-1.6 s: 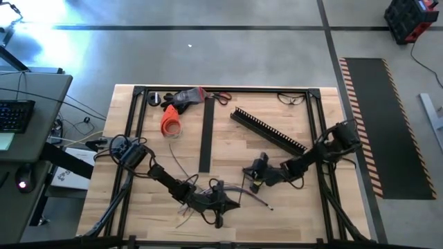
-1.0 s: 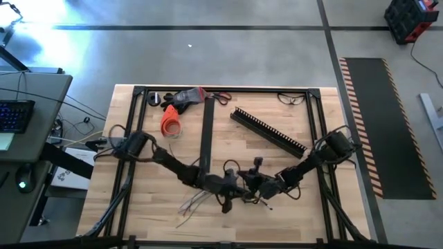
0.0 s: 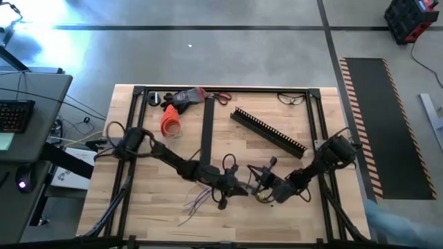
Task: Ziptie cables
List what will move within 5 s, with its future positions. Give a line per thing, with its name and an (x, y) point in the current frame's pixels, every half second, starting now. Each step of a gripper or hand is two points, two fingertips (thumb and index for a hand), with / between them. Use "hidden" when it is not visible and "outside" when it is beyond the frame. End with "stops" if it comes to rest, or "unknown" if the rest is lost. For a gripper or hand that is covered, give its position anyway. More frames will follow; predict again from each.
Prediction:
hand on the right: outside outside (364, 123)/(367, 131) (323, 81)/(327, 88) (290, 64)/(294, 70) (250, 42)/(254, 48) (198, 28)/(203, 34) outside outside outside outside
robot's left gripper: (248, 195)/(248, 195) (251, 197)/(251, 197) (251, 196)/(251, 196) (252, 197)/(252, 197) (256, 202)/(256, 202) (254, 208)/(254, 208) (255, 200)/(255, 200) (246, 186)/(246, 186) (239, 188)/(239, 188) (243, 192)/(243, 192) (245, 195)/(245, 195)
robot's right gripper: (247, 166)/(247, 166) (249, 167)/(249, 167) (249, 168)/(249, 168) (253, 171)/(253, 171) (258, 169)/(258, 169) (257, 170)/(257, 170) (256, 170)/(256, 170) (248, 167)/(248, 167) (246, 167)/(246, 166) (248, 179)/(254, 169) (254, 174)/(261, 165)

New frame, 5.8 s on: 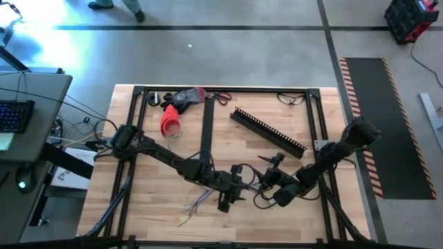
black zip tie: (257, 178) (252, 177) (246, 179) (240, 180) (242, 176) stops
hand on the left: outside outside outside outside outside outside (167, 8)/(168, 15) (164, 17)/(163, 23) (166, 24)/(166, 30) (170, 28)/(171, 35) (173, 32)/(175, 40)
hand on the right: outside outside outside outside outside outside outside (210, 10)/(213, 13) (217, 28)/(221, 32) (227, 41)/(230, 45) (233, 51)/(235, 55)
robot's left gripper: (249, 191)/(246, 199) (224, 188)/(223, 196) (224, 189)/(223, 193) (223, 190)/(222, 194) (234, 210)/(233, 213) (230, 189)/(230, 194) (220, 189)/(220, 194) (213, 196)/(213, 200) (216, 196)/(216, 200) (225, 202)/(225, 206) (241, 198)/(240, 203)
robot's right gripper: (251, 167)/(257, 157) (259, 185)/(262, 177) (258, 170)/(258, 170) (249, 158)/(249, 156) (249, 170)/(251, 163) (239, 198)/(239, 191) (232, 207)/(228, 202) (231, 204)/(229, 202) (226, 202)/(226, 202) (238, 203)/(238, 203) (247, 200)/(247, 200)

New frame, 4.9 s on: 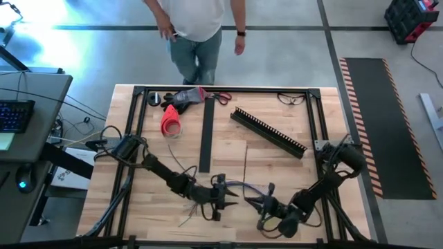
black zip tie: (244, 172) (243, 176) (243, 177) (244, 177) (244, 178) (244, 178) (242, 178) (242, 178) (245, 178) (251, 173) (254, 177)
hand on the left: (173, 32)/(174, 40) (165, 36)/(166, 45) (158, 39)/(158, 48) (166, 37)/(166, 45) (184, 31)/(184, 39) (205, 24)/(204, 33) (216, 20)/(216, 28) (205, 17)/(204, 27) (188, 15)/(186, 25) (161, 7)/(159, 13) (154, 6)/(154, 13)
hand on the right: (235, 50)/(238, 55) (225, 44)/(228, 49) (211, 36)/(215, 40) (211, 27)/(215, 32) (226, 20)/(228, 24) (241, 14)/(243, 18) outside (251, 15)/(254, 19) (235, 9)/(238, 13) (204, 6)/(207, 11) (205, 9)/(207, 14)
robot's left gripper: (239, 198)/(238, 203) (248, 196)/(248, 201) (248, 201)/(248, 201) (247, 203)/(247, 203) (246, 204)/(246, 204) (246, 206)/(246, 206) (245, 206)/(245, 206) (245, 206)/(245, 206) (245, 200)/(245, 200) (251, 184)/(251, 184) (245, 183)/(245, 183)
robot's right gripper: (246, 199)/(246, 199) (247, 201)/(247, 201) (247, 202)/(247, 202) (250, 203)/(250, 202) (241, 174)/(244, 167) (241, 157)/(244, 150) (242, 163)/(244, 156) (240, 163)/(241, 158) (242, 165)/(242, 165) (243, 162)/(243, 162) (248, 168)/(248, 168)

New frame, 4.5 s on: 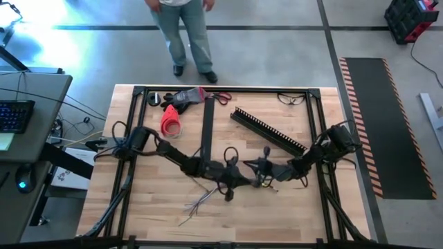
black zip tie: (251, 173) (254, 177) (257, 183) (263, 189) (262, 190) (262, 190) (259, 188) (256, 186) (257, 185) (260, 180) (259, 176)
hand on the left: (161, 7)/(159, 13) (154, 6)/(154, 13) (163, 9)/(162, 17) (181, 14)/(179, 23) (202, 15)/(200, 23) (238, 26)/(235, 35) (266, 37)/(262, 45) (301, 45)/(294, 52) (335, 55)/(329, 62) (351, 66)/(348, 74) (365, 67)/(365, 74)
hand on the right: (204, 6)/(207, 11) (205, 9)/(207, 14) (210, 5)/(213, 9) (226, 13)/(228, 18) (233, 1)/(235, 4) (248, 6)/(250, 9) (275, 9)/(278, 13) outside (349, 16)/(352, 21) outside outside
robot's left gripper: (251, 184)/(251, 184) (245, 183)/(245, 183) (249, 187)/(249, 187) (246, 186)/(246, 186) (241, 178)/(241, 178) (242, 174)/(242, 174) (245, 169)/(245, 169) (246, 166)/(246, 166) (244, 179)/(244, 179) (244, 180)/(244, 180) (247, 178)/(247, 178)
robot's right gripper: (243, 162)/(243, 162) (248, 168)/(248, 168) (248, 169)/(248, 169) (250, 168)/(250, 167) (256, 182)/(256, 173) (277, 197)/(278, 195) (272, 210)/(272, 210) (257, 197)/(257, 197) (251, 201)/(251, 201) (258, 191)/(258, 191) (261, 193)/(261, 193)

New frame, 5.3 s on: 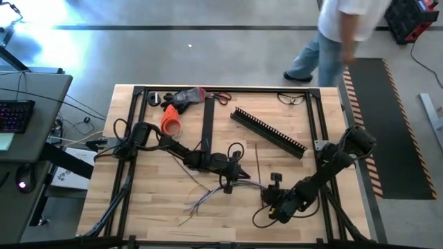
hand on the left: (344, 58)/(347, 66) (313, 39)/(316, 47) outside outside outside outside (163, 2)/(161, 8) outside outside outside outside
hand on the right: outside (352, 19)/(356, 22) (327, 11)/(331, 14) (311, 6)/(315, 10) outside outside outside outside outside outside outside
robot's left gripper: (250, 179)/(250, 179) (249, 181)/(249, 181) (249, 180)/(249, 180) (249, 180)/(249, 180) (249, 181)/(249, 181) (251, 185)/(251, 186) (264, 184)/(262, 190) (264, 187)/(263, 189) (264, 187)/(264, 187) stops
robot's right gripper: (261, 196)/(261, 193) (268, 197)/(264, 193) (264, 203)/(260, 202) (262, 202)/(258, 202) (252, 200)/(252, 200) (257, 189)/(257, 189) (262, 188)/(262, 188) (263, 188)/(263, 188) (267, 193)/(269, 190) (272, 171)/(276, 167) (266, 160)/(272, 155)

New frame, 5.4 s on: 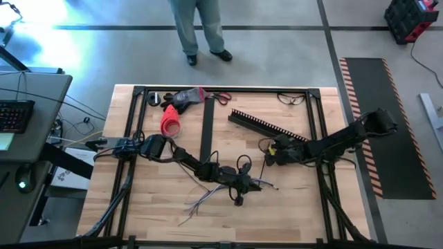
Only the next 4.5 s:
black zip tie: (262, 172) (262, 172) (265, 174) (269, 175) (269, 173) (260, 173) (249, 171) (249, 171) (252, 173) (245, 173)
hand on the left: outside outside outside outside outside (255, 25)/(246, 31) (296, 42)/(286, 47) (339, 69)/(329, 74) (364, 97)/(354, 101) (406, 128)/(394, 131)
robot's left gripper: (261, 189)/(261, 189) (261, 190)/(261, 190) (261, 190)/(261, 190) (263, 188)/(263, 188) (261, 191)/(261, 191) (252, 184)/(252, 184) (234, 182)/(234, 182) (241, 187)/(241, 187) (251, 188)/(251, 188) (246, 183)/(246, 183)
robot's right gripper: (264, 150)/(270, 145) (262, 148)/(266, 145) (264, 153)/(264, 153) (270, 154)/(270, 154) (264, 158)/(264, 158) (252, 157)/(252, 157) (231, 156)/(231, 156) (241, 157)/(241, 157) (243, 158)/(243, 158) (231, 163)/(231, 163)

